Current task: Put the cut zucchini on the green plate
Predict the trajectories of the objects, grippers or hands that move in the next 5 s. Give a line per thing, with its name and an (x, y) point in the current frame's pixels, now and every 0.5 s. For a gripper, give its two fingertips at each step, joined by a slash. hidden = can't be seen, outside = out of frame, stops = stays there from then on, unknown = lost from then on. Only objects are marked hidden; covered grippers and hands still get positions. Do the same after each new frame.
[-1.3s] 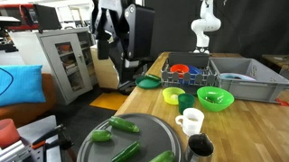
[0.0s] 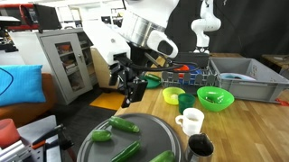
cut zucchini piece: (101, 135) (101, 135) (101, 135) (101, 135) (101, 135) (101, 135) (101, 135) (101, 136) (100, 140) (101, 139) (111, 117)
gripper: (126, 107)/(113, 87) (127, 108)/(114, 89) (118, 130)/(113, 110) (111, 136)/(108, 115) (102, 139)/(103, 118) (95, 148)/(101, 126) (99, 152)/(104, 130) (103, 150)/(106, 133) (105, 148)/(107, 138) (106, 147)/(107, 137) (110, 122)/(110, 114)

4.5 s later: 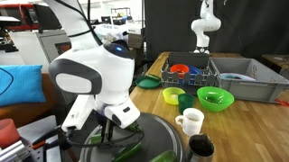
cut zucchini piece: (101, 139) (112, 115) (123, 92) (134, 82) (137, 81) (143, 72) (150, 71) (149, 75) (147, 79) (147, 82) (145, 83)
gripper: (106, 147)/(107, 137) (111, 120)/(111, 112) (127, 94)/(122, 89) (141, 84)/(135, 80) (142, 84)/(136, 81) (148, 73)/(141, 72) (155, 71)/(149, 71) (152, 75)/(146, 75) (148, 80)/(143, 81) (148, 81)/(142, 82) (152, 72)/(140, 73)

